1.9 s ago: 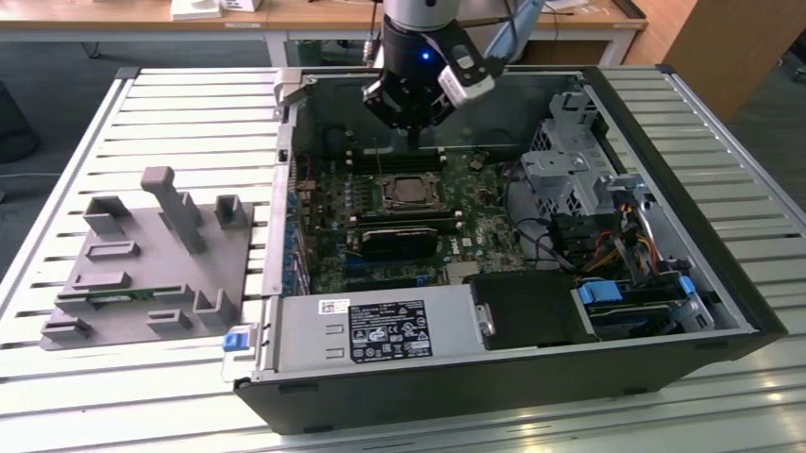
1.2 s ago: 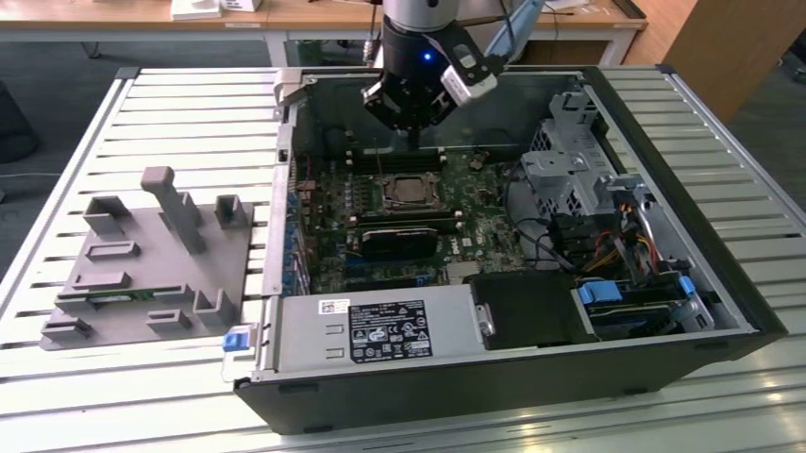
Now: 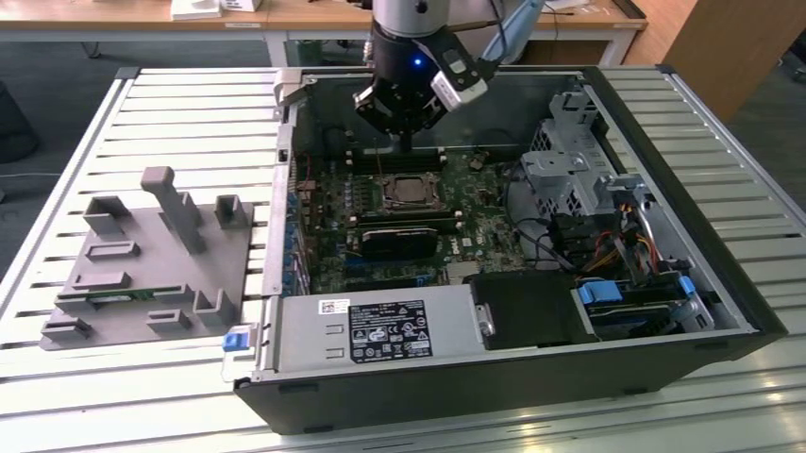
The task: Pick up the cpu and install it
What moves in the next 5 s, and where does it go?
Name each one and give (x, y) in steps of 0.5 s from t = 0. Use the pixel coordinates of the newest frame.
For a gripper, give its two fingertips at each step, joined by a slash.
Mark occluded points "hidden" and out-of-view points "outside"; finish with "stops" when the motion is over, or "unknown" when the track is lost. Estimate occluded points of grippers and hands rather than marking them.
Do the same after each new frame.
gripper: (403, 169)/(403, 169) (400, 170)/(400, 170) (396, 171)/(395, 171) (389, 173)/(388, 173) (382, 174)/(382, 174) (377, 175)/(376, 175) (372, 175)/(372, 176) (370, 172)/(370, 172) stops

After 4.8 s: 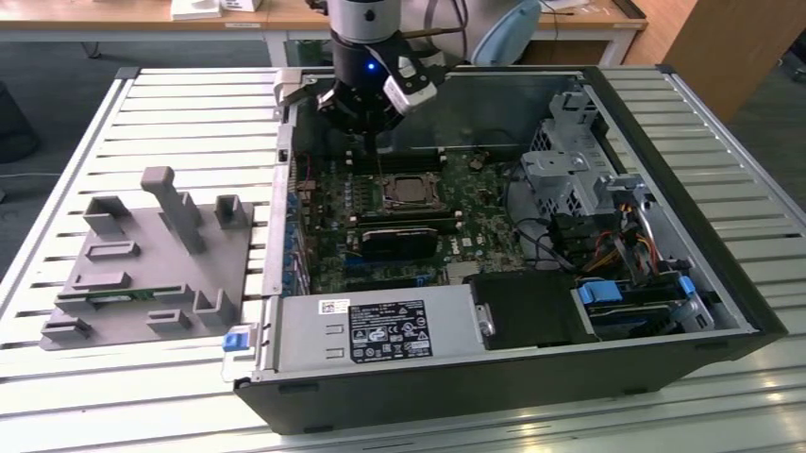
thin metal CPU socket lever: (379, 162) (381, 162) (384, 161) (388, 162) (393, 163) (398, 164) stops
gripper: (370, 169)/(369, 169) (373, 169)/(372, 169) (379, 169)/(378, 169) (386, 169)/(386, 169) (390, 165)/(389, 166) (392, 165)/(392, 165) (396, 169)/(395, 169) (397, 172)/(397, 172) (399, 173)/(398, 173) stops

